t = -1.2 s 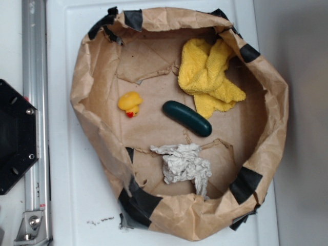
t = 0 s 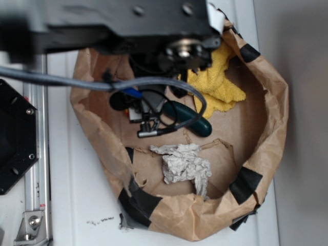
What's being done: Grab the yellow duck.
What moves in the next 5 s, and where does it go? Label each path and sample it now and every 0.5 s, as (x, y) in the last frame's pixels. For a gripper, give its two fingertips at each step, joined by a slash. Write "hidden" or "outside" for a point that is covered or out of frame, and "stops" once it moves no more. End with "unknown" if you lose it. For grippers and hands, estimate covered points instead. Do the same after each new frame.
black robot gripper: (138, 72)/(177, 87) (142, 79)/(179, 92) (146, 87)/(182, 96) (138, 85)/(174, 94) (128, 83)/(164, 92) (124, 81)/(160, 90) (118, 87)/(155, 99) (115, 92)/(153, 105) (113, 93)/(151, 106) (110, 91)/(147, 104) (110, 88)/(144, 104)

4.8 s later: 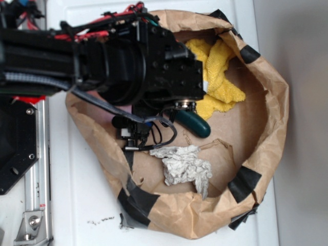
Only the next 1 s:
black robot gripper: (112, 88)/(148, 104) (107, 88)/(138, 103) (102, 87)/(128, 102)

